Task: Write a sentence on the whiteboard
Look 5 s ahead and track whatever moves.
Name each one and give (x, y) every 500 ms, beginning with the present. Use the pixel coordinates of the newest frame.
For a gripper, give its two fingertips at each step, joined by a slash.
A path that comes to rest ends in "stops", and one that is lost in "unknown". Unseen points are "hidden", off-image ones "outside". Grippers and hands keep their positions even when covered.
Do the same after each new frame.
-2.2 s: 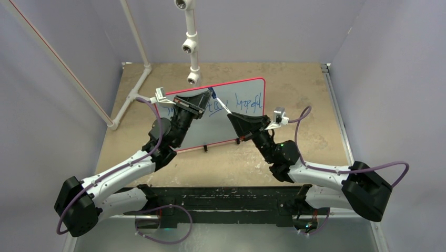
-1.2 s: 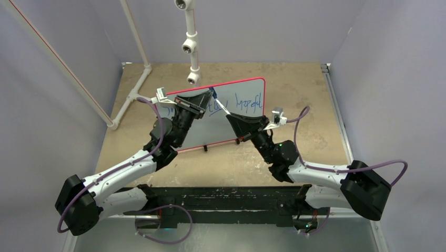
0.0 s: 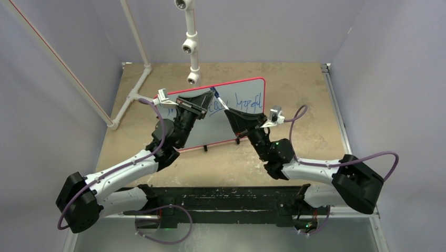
white marker pen: (227, 109) (224, 104) (235, 110) (245, 115) (241, 121) (240, 122) (236, 124) (233, 125) (238, 123) (239, 136) (237, 155)
blue marker cap: (215, 92) (213, 88) (224, 94) (234, 101) (229, 108) (227, 110) (223, 112) (220, 113) (225, 111) (226, 127) (225, 150)
robot's left gripper: (214, 91)/(214, 90) (213, 88)/(213, 88) (227, 91)/(236, 94) (223, 87)/(234, 93) (230, 96)/(235, 99) (232, 99)/(233, 99) (228, 103)/(229, 104) (224, 105)/(225, 106) (225, 101)/(226, 102) (209, 80)/(225, 87) (182, 76)/(204, 80)
robot's right gripper: (227, 108)/(228, 108) (224, 102)/(224, 102) (238, 95)/(239, 95) (245, 115)/(245, 114) (240, 121)/(241, 120) (240, 122)/(241, 121) (236, 122)/(236, 122) (231, 123)/(232, 122) (234, 122)/(234, 121) (237, 133)/(237, 133) (234, 154)/(235, 154)

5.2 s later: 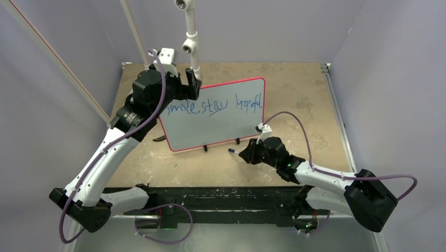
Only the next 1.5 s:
robot's left gripper: (177, 77)/(200, 81) (153, 71)/(177, 71) (119, 96)/(145, 89) (111, 115)/(137, 107)
robot's right gripper: (239, 154)/(242, 153) (246, 141)/(262, 141) (272, 108)/(291, 109) (281, 105)/(302, 104)

